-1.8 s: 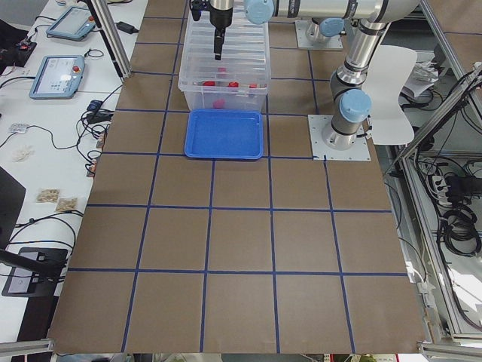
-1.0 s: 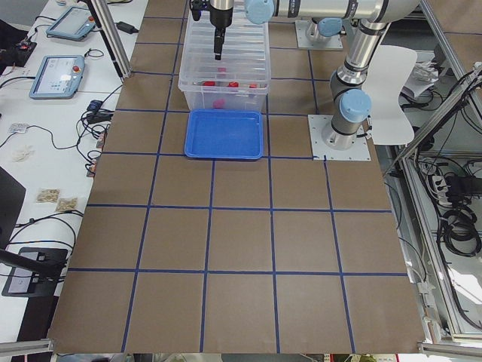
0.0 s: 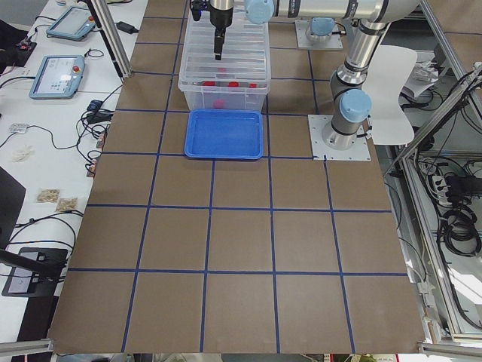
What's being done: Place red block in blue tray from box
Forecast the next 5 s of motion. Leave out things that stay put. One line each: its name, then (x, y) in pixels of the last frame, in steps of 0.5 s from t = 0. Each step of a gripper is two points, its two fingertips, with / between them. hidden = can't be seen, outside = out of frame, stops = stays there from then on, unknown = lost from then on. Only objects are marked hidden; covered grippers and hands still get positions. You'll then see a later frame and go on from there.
clear plastic box lid: (226, 43) (226, 40) (226, 38) (226, 35) (226, 32) (226, 29) (226, 27) stops
robot's left gripper: (218, 59)/(221, 45) (218, 59)/(221, 45) (218, 59)/(221, 45) (218, 59)/(221, 45) (218, 59)/(221, 45) (218, 59)/(221, 45) (220, 61)/(223, 46) (221, 61)/(224, 47) (224, 60)/(230, 47) (223, 65)/(234, 54) (221, 72)/(237, 63)
robot's right gripper: (232, 6)/outside (232, 6)/outside (232, 3)/outside (232, 2)/outside (233, 0)/outside outside outside outside outside outside outside

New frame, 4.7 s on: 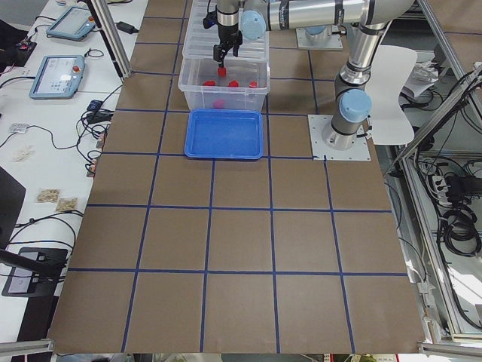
robot's left gripper: (222, 67)/(235, 57) (220, 74)/(237, 66) (217, 81)/(235, 75) (215, 86)/(234, 84) (213, 90)/(232, 90) (213, 95)/(231, 95) (212, 98)/(230, 99) (213, 101)/(231, 102) (214, 102)/(232, 104) (216, 103)/(229, 104) (219, 101)/(224, 102)

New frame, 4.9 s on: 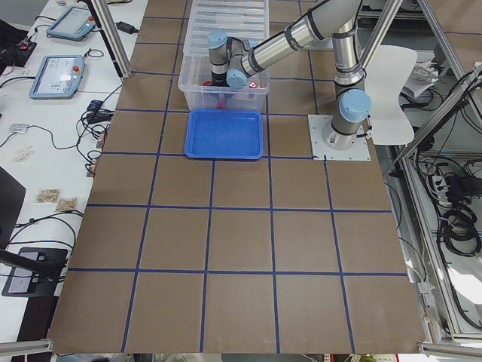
red block: (221, 103) (220, 94) (219, 86) (220, 79) (222, 75) (223, 83) (224, 101) (223, 119) (223, 136) stops
robot's left gripper: (219, 102)/(224, 102) (217, 97)/(222, 98) (215, 88)/(221, 89) (215, 77)/(220, 77) (216, 71)/(220, 69) (215, 82)/(218, 80) (217, 114)/(218, 110) (220, 127)/(221, 123) (218, 127)/(219, 118) (216, 127)/(217, 110) (212, 101)/(213, 84)

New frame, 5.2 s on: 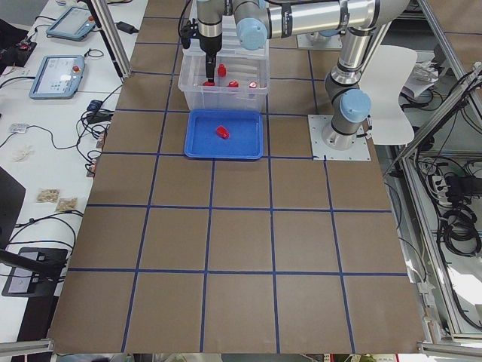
robot's left gripper: (211, 85)/(213, 68) (218, 62)/(220, 47) (222, 60)/(224, 45) stops

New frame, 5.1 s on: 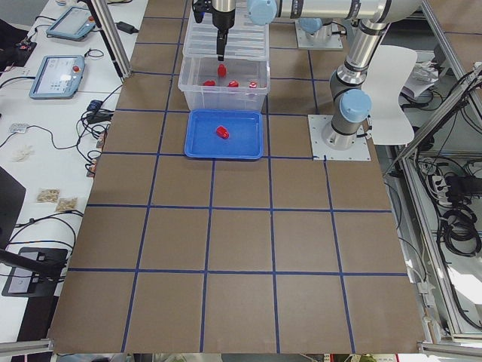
clear plastic box lid: (227, 25) (227, 28) (227, 32) (227, 35) (226, 37) (226, 39) stops
robot's right gripper: outside outside outside outside outside outside outside outside (231, 0)/outside (231, 3)/outside (230, 7)/(233, 1)

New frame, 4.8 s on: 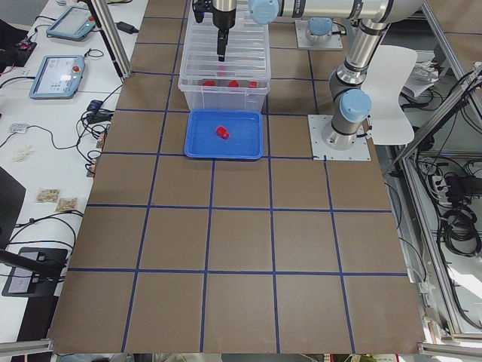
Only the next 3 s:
robot's right gripper: (231, 5)/outside (230, 9)/(233, 4) (228, 8)/(231, 2) outside outside outside outside

